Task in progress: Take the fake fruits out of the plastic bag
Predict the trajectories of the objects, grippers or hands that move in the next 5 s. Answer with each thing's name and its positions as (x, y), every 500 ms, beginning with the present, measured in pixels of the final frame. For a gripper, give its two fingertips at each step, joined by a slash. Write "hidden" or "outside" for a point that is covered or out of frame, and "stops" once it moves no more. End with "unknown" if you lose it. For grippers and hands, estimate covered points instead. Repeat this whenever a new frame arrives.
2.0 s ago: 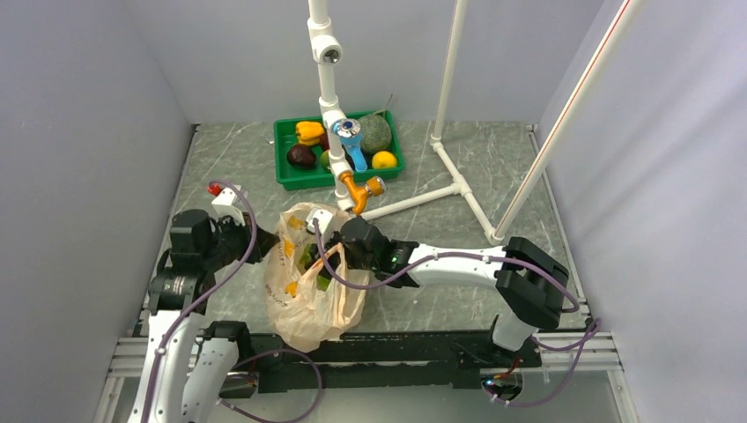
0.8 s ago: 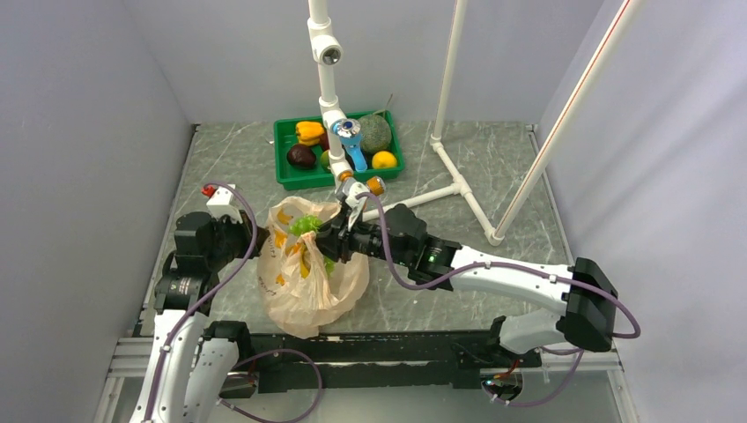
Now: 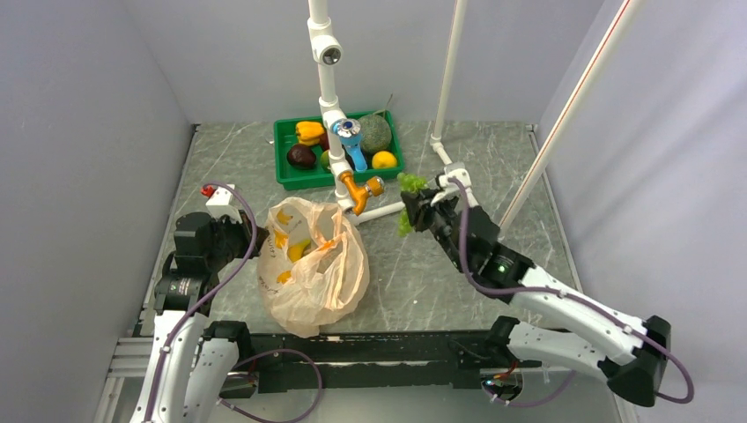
plastic bag with banana print: (313, 266) (312, 266) (312, 265) (314, 264) (315, 263) (317, 263) (317, 262) (301, 249) (272, 223) (270, 240) (267, 247)
green grape bunch: (409, 199) (388, 167) (356, 121) hidden hidden hidden hidden hidden hidden hidden hidden
yellow banana: (300, 254) (300, 253) (299, 253) (300, 251) (301, 251) (303, 250) (303, 250) (293, 237) (269, 217) (274, 240) hidden
robot's left gripper: (267, 231)/(267, 231) (267, 231)/(267, 231) (264, 230)/(264, 230) (262, 230)/(270, 231) (267, 231)/(267, 231) (252, 210)/(272, 214) (266, 207)/(296, 212) (281, 192)/(281, 192) (268, 155)/(268, 155) (267, 218)/(267, 218) (276, 220)/(276, 220)
robot's right gripper: (403, 192)/(410, 189) (394, 158)/(400, 157) (352, 116)/(357, 114) (331, 128)/(356, 119) (385, 141)/(415, 145) (384, 248)/(407, 238) (352, 295)/(363, 265) (321, 298)/(333, 275) (291, 294)/(293, 285) (315, 318)/(321, 301) (291, 294)/(296, 285)

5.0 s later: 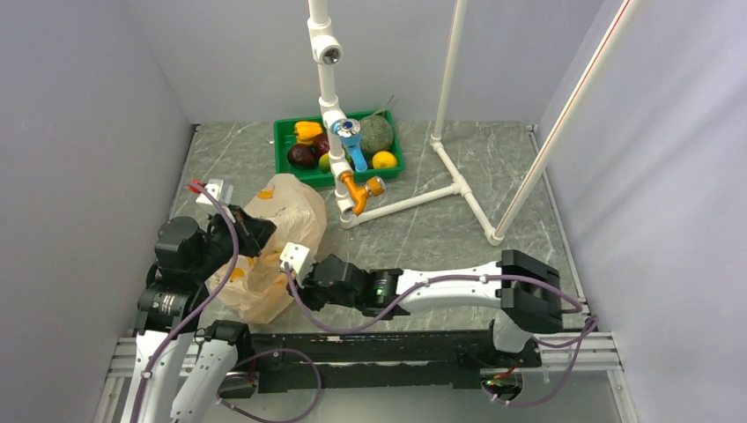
plastic bag with banana print: (267, 248) (265, 247) (266, 245) (263, 247) (271, 250) (268, 244) (270, 237) (274, 231) (277, 235) (279, 239) (284, 236)
robot's left gripper: (277, 222)/(277, 222) (270, 225)/(270, 225) (277, 230)/(277, 230) (270, 213)/(270, 213) (278, 223)/(278, 223) (280, 225)/(280, 225) (282, 221)/(282, 221) (222, 228)/(260, 224) (227, 254)/(263, 245) (195, 266)/(231, 251) (235, 263)/(268, 251)
robot's right gripper: (289, 292)/(293, 284) (260, 264)/(265, 257) (261, 266)/(269, 254) (291, 284)/(301, 266) (277, 270)/(287, 252) (273, 269)/(289, 239) (266, 254)/(275, 237) (277, 254)/(278, 252) (273, 253)/(274, 252) (270, 253)/(278, 243) (269, 254)/(280, 241)

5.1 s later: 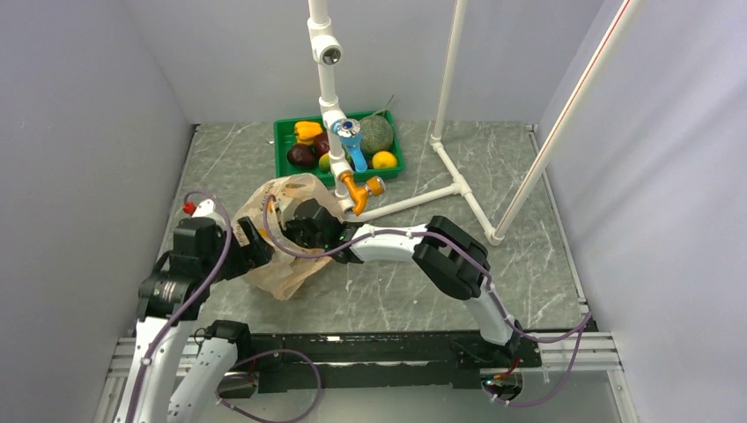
plastic bag with banana print: (286, 235) (284, 235) (280, 237) (277, 238) (273, 237) (275, 235) (274, 234) (271, 227) (266, 225) (254, 232) (238, 232)
yellow banana: (275, 236) (272, 235) (267, 236) (265, 238) (263, 238) (265, 237) (270, 231) (277, 235) (291, 247) (341, 258) (401, 223)
robot's left gripper: (240, 261)/(271, 249) (234, 256)/(234, 256) (235, 266)/(235, 266) (238, 268)/(238, 268) (238, 268)/(238, 268) (238, 268)/(238, 268) (236, 267)/(236, 267) (243, 256)/(243, 256) (229, 254)/(229, 254) (222, 257)/(222, 257) (211, 261)/(211, 261)
robot's right gripper: (268, 256)/(279, 242) (269, 255)/(285, 235) (270, 255)/(283, 236) (258, 238)/(275, 221) (263, 250)/(276, 233) (264, 249)/(270, 240) (259, 236)/(265, 226) (253, 233)/(262, 227) (271, 260)/(278, 253) (321, 273)/(327, 263) (406, 218)/(417, 214)

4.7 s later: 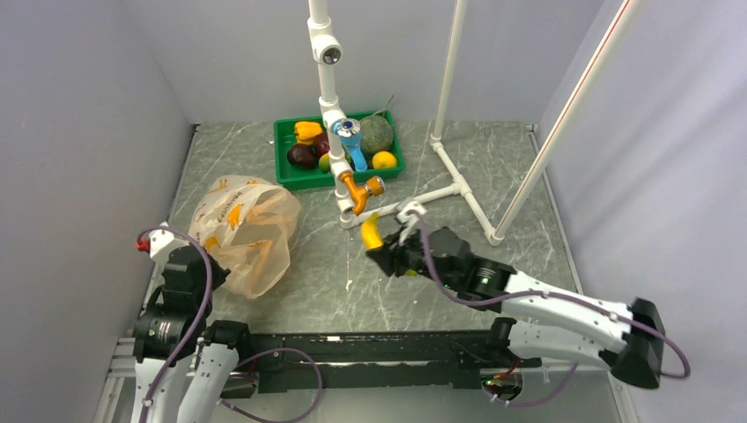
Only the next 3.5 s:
plastic bag with banana print: (244, 234) (232, 230) (231, 237) (232, 249) stops
yellow banana: (386, 250) (414, 199) (381, 153) (359, 144) (344, 146) (336, 145) stops
robot's left gripper: (214, 261)/(214, 261) (208, 264)/(215, 258) (207, 265)/(238, 246) (208, 259)/(240, 247) (210, 259)/(241, 246) (211, 258)/(243, 247) (213, 257)/(245, 246) (179, 259)/(213, 249)
robot's right gripper: (368, 250)/(377, 242) (399, 195)/(409, 193) (368, 143)/(376, 142) (338, 131)/(346, 129) (326, 146)/(348, 137) (346, 136)/(373, 129) (395, 156)/(427, 155) (495, 175)/(531, 170)

